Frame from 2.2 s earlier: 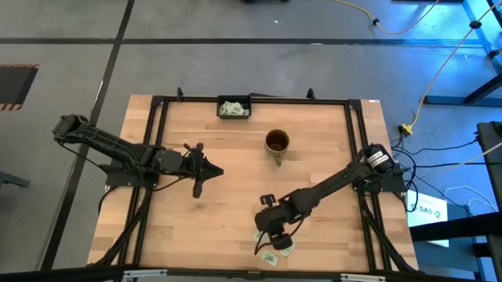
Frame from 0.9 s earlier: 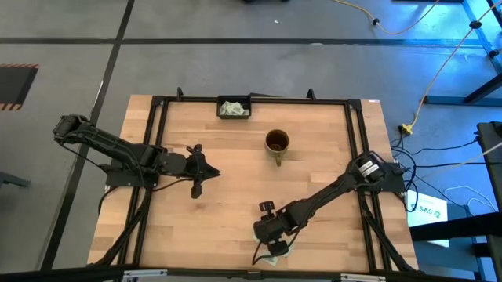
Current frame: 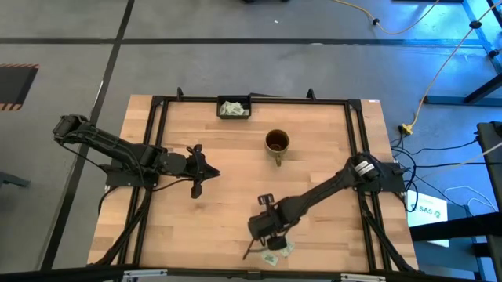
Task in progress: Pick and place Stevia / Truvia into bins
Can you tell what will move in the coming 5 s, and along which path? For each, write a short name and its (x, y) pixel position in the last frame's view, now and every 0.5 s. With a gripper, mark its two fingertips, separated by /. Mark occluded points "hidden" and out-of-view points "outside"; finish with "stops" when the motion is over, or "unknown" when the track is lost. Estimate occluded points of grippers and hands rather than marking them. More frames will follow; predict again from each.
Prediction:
robot's left gripper: (220, 172)/(220, 174) (219, 181)/(219, 182) (221, 173)/(221, 174) (219, 148)/(219, 149) (218, 139)/(219, 141) (219, 138)/(220, 140) (219, 138)/(220, 139) (219, 138)/(220, 139) (220, 141)/(221, 142) (223, 150)/(223, 151) (223, 151)/(224, 153)
robot's right gripper: (264, 224)/(264, 224) (255, 171)/(255, 170) (245, 108)/(245, 107) (242, 96)/(242, 95) (241, 105)/(241, 105) (245, 110)/(245, 110) (242, 108)/(243, 107) (242, 107)/(244, 104) (249, 136)/(249, 132) (274, 188)/(274, 185) (287, 230)/(287, 225)

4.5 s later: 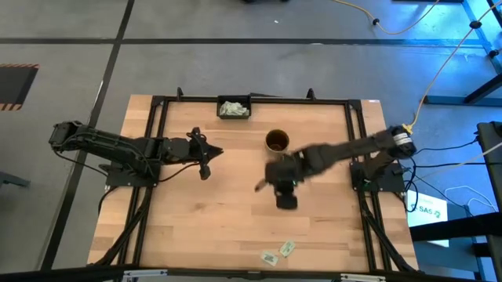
pale green sweetener packet: (287, 248) (287, 248) (287, 248) (287, 248) hidden hidden hidden hidden hidden (241, 107) (238, 108)
robot's right gripper: (276, 191)/(276, 188) (287, 231)/(287, 226) (289, 244)/(289, 237) (291, 247)/(291, 240) (292, 247)/(292, 240) (292, 243)/(292, 241) (293, 240)/(293, 240) (278, 200)/(278, 200) (254, 121)/(254, 121) (246, 102)/(246, 102) (244, 105)/(244, 105)

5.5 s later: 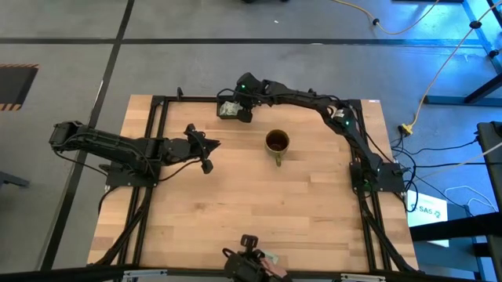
robot's left gripper: (220, 141)/(221, 143) (220, 141)/(221, 143) (220, 142)/(221, 143) (220, 142)/(221, 143) (220, 142)/(221, 143) (220, 143)/(221, 144) (221, 145)/(222, 146) (223, 151)/(223, 152) stops
robot's right gripper: (240, 102)/(240, 102) (242, 104)/(242, 104) (242, 104)/(242, 104) (242, 104)/(242, 103) (240, 105)/(241, 101) (237, 117)/(237, 112) (260, 178)/(258, 173) (274, 230)/(271, 225) (276, 256)/(273, 251) (276, 264)/(273, 259) (275, 261)/(274, 259)

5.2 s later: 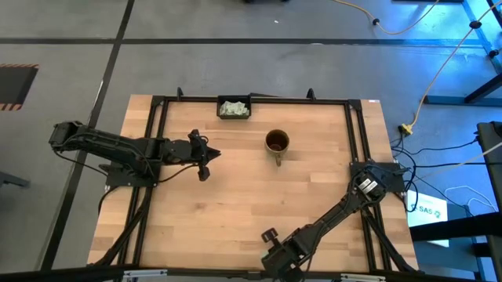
pale green sweetener packet: hidden hidden (250, 120) (246, 103) (240, 99) (238, 104) stops
robot's left gripper: (220, 152)/(221, 154) (221, 152)/(221, 154) (221, 152)/(221, 153) (221, 148)/(222, 149) (219, 139)/(220, 140) (218, 136)/(219, 138) (218, 136)/(219, 138) (218, 135)/(219, 137) (199, 125)/(200, 126) (195, 129)/(195, 130) (193, 133)/(193, 134)
robot's right gripper: (275, 260)/(275, 259) (271, 234)/(271, 234) (254, 164)/(254, 164) (246, 106)/(246, 106) (239, 99)/(239, 99) (242, 110)/(242, 110) (242, 110)/(242, 109) (245, 102)/(246, 100) (263, 102)/(264, 99) (303, 119)/(304, 116) (320, 131)/(320, 128)

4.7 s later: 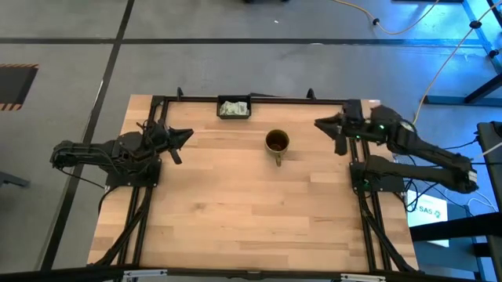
robot's right gripper: (313, 124)/(314, 121) (321, 133)/(322, 130) (319, 138)/(320, 135) (319, 140)/(319, 138) (318, 142)/(318, 140) stops

